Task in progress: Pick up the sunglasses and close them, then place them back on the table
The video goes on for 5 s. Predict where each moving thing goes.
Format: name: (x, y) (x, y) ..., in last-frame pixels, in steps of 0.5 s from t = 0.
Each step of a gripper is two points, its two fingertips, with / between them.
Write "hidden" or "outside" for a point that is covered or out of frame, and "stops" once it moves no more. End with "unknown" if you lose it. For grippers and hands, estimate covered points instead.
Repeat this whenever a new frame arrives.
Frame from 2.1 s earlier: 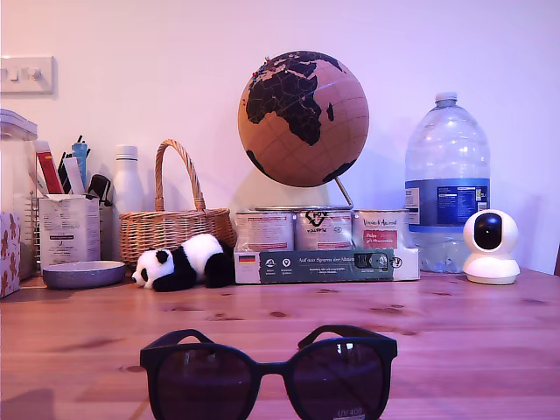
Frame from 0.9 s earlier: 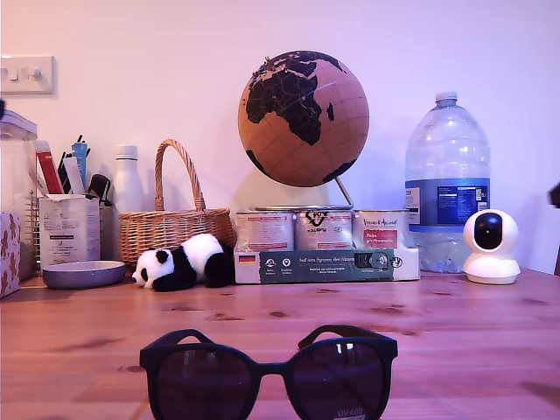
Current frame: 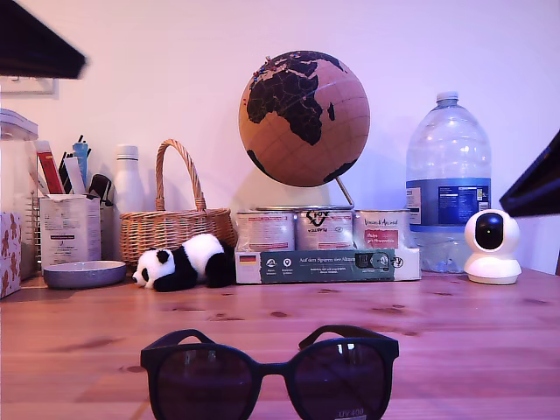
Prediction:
black sunglasses: (269, 376) (269, 376) (269, 376) (269, 376) (274, 378) (274, 371) (286, 273) (312, 153) (326, 86) (340, 64) (356, 78)
robot's left gripper: (78, 73)/(78, 73) (213, 144)/(214, 143) (274, 286)/(279, 299) (273, 391)/outside (292, 398)/(292, 411) (280, 401)/(280, 406) (301, 268)/(301, 271) (335, 124)/(336, 125) (334, 141)/(335, 143) (353, 97)/(355, 99) (379, 76)/(381, 79)
robot's right gripper: (502, 209)/(503, 210) (501, 223)/(502, 223) (501, 223)/(502, 223) (501, 223)/(502, 224) (501, 223)/(502, 224) (505, 225)/(506, 226) (492, 154)/(493, 155) (466, 87)/(466, 88) (471, 36)/(471, 37) outside outside

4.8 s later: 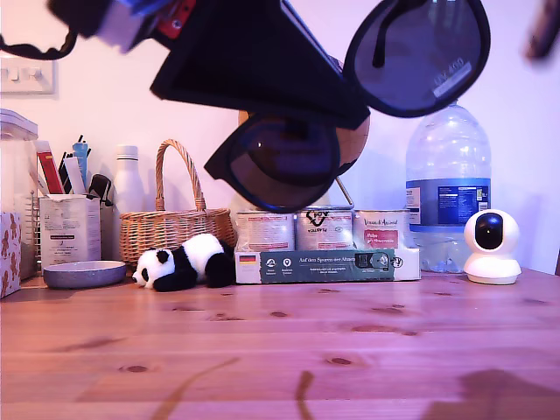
black sunglasses: (347, 93) (369, 57) (380, 34) (390, 14) (398, 0) (391, 0) hidden hidden hidden (394, 0) (378, 0)
robot's left gripper: (358, 110)/(360, 113) (390, 60)/(392, 62) (407, 29)/(410, 31) (415, 12)/(418, 14) outside outside outside outside outside outside outside
robot's right gripper: outside outside outside outside outside (373, 22)/(377, 60) (380, 75)/(381, 78) (347, 40)/(347, 41) outside outside (290, 47)/(290, 48)

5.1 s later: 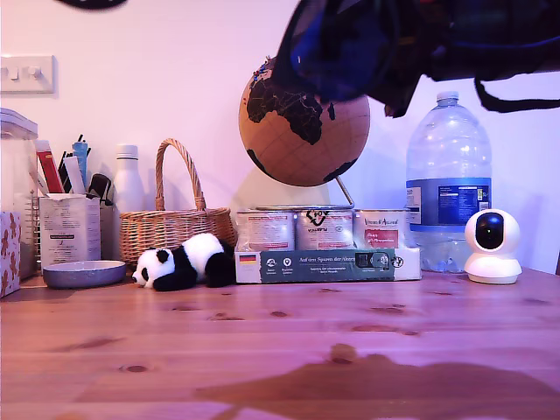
black sunglasses: (374, 0) (346, 31) (335, 89) (303, 121) (296, 131) (290, 174) (269, 190) (257, 203) (253, 234) (255, 260) (272, 320)
robot's left gripper: outside (359, 25)/(362, 25) (351, 96)/(353, 96) (317, 135)/(319, 136) (302, 144)/(304, 145) (305, 198)/(306, 199) (282, 199)/(284, 200) (278, 198)/(279, 200) (269, 219)/(270, 221) (275, 261)/(276, 262) (300, 293)/(304, 292)
robot's right gripper: (284, 49)/(284, 50) (266, 104)/(266, 104) (262, 176)/(262, 176) (263, 133)/(263, 134) (261, 127)/(260, 127) (250, 112)/(250, 113) (288, 116)/(287, 116) (310, 135)/(310, 136) (318, 142)/(318, 143) (312, 102)/(312, 103) outside

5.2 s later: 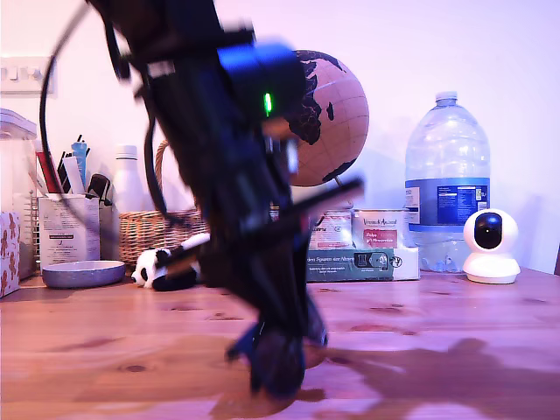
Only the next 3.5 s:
black sunglasses: (278, 345) (299, 360) stops
robot's left gripper: (304, 338)/(308, 337) (304, 351)/(322, 345) (283, 345)/(314, 333) (294, 172)/(295, 172) (260, 120)/(260, 120) (151, 148)/(152, 148) (36, 103)/(36, 103) outside
robot's right gripper: outside outside outside (430, 23)/(431, 23) (481, 54)/(482, 54) (546, 110)/(547, 110) outside outside

